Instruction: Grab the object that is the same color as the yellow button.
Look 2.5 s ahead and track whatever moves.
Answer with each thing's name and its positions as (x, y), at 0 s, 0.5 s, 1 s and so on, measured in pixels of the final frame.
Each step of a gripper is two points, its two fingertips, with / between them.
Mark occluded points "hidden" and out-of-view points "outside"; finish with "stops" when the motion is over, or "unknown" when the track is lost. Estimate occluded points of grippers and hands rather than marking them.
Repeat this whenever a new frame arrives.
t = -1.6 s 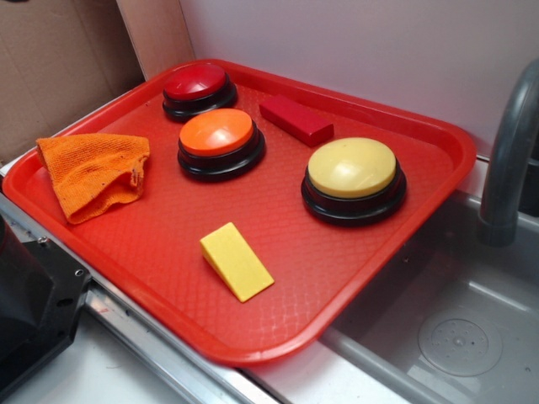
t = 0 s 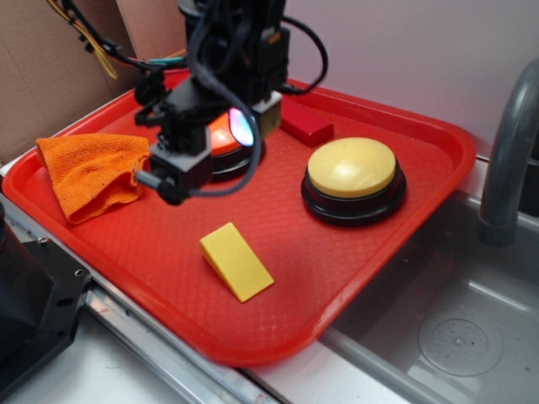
yellow wedge sponge: (237, 262) (237, 262) (237, 262) (236, 262) (232, 261) (213, 185)
robot's right gripper: (254, 147)/(201, 193) (246, 223)/(170, 256) (257, 239)/(191, 277) (255, 255)/(192, 292) (254, 252)/(208, 282) (216, 182)/(183, 218)

